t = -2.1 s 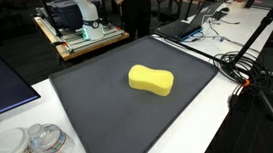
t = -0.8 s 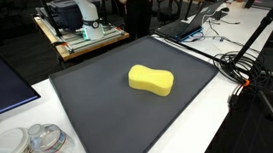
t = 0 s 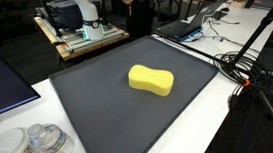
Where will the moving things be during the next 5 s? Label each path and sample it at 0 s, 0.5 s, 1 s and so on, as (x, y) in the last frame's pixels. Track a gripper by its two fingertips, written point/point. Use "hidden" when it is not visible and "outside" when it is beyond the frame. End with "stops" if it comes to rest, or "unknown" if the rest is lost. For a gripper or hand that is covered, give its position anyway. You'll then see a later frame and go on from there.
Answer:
gripper: (142, 1)/(151, 7) (159, 6)/(166, 11) (160, 7)/(166, 12) (166, 15)/(172, 18) (178, 25)/(185, 27) (183, 29)/(196, 31) (182, 29)/(197, 34) (182, 31)/(198, 36) (175, 38)/(192, 43) (162, 41)/(181, 42) (148, 44)/(166, 41)

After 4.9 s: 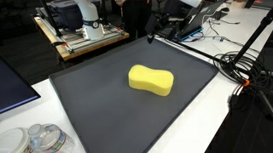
gripper: (150, 42)/(169, 40) (143, 56)/(161, 50) (134, 66)/(150, 57) (134, 64)/(149, 53) (137, 64)/(152, 51) (138, 67)/(155, 51) (129, 74)/(145, 58) (118, 75)/(132, 59) (113, 67)/(127, 51) (106, 63)/(120, 49) (109, 54)/(122, 40)

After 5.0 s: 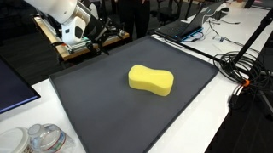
yellow sponge: (151, 80) (151, 80) (151, 80) (151, 80) (151, 80) (151, 80) (153, 78) (155, 70) (151, 54) (146, 34) (144, 20)
gripper: (109, 54)/(122, 40) (124, 42)/(138, 32) (127, 47)/(142, 39) (121, 63)/(136, 54) (125, 76)/(140, 68) (128, 83)/(141, 76) (134, 80)/(140, 76) (140, 69)/(141, 68) (136, 49)/(138, 48) (131, 25)/(133, 25) (128, 5)/(131, 4)

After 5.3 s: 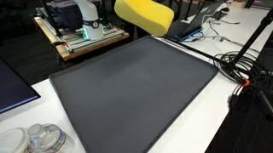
yellow sponge: (144, 15) (113, 56) (103, 70) stops
gripper: outside outside outside (113, 16)/(131, 15) (115, 35)/(132, 38) (121, 44)/(135, 48) (121, 45)/(133, 46) (112, 42)/(123, 41) (96, 43)/(107, 40) (89, 44)/(101, 40) (87, 45)/(98, 38)

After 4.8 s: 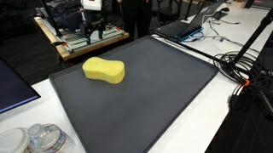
gripper: (89, 44)/(100, 39) (79, 46)/(91, 37) (66, 47)/(78, 36) (64, 58)/(76, 45) (70, 68)/(81, 54) (81, 69)/(90, 54) (95, 67)/(102, 52) (111, 66)/(115, 51) (124, 63)/(130, 50) (124, 62)/(132, 54) (121, 61)/(131, 55)

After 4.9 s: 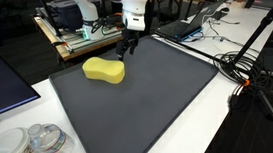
yellow sponge: (104, 70) (104, 70) (104, 70) (104, 70) (103, 70) (102, 70) (106, 65) (118, 48) (130, 36) (144, 16) (156, 3)
gripper: (121, 61)/(131, 55) (119, 62)/(129, 57) (120, 65)/(130, 62) (118, 72)/(128, 71) (113, 77)/(122, 77) (115, 78)/(119, 78) (120, 73)/(122, 73) (137, 50)/(138, 50) (150, 36)/(149, 37) (161, 21)/(160, 22) (172, 2)/(170, 5)

